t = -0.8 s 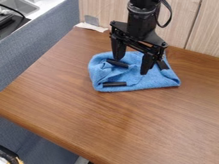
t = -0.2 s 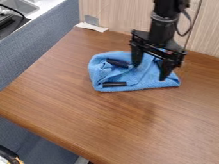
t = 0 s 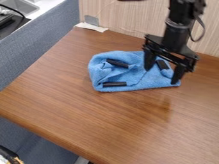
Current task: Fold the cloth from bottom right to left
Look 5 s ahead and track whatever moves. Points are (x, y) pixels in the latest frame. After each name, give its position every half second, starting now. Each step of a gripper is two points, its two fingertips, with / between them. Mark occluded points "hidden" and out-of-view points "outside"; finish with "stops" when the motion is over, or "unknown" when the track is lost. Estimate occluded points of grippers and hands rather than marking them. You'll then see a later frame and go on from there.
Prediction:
blue cloth: (133, 71) (134, 71) (135, 71) (133, 71) (127, 71) (116, 70) (103, 73) (100, 72) (100, 72) (102, 74) (104, 76)
black robot gripper: (147, 71)/(173, 84) (158, 77)/(181, 90) (166, 81)/(177, 87) (166, 82)/(171, 85) (156, 63)/(162, 66) (114, 60)/(120, 62) (81, 75)/(88, 77) (78, 83)/(85, 84) (77, 85)/(87, 85) (73, 76)/(92, 80) (68, 59)/(95, 68)

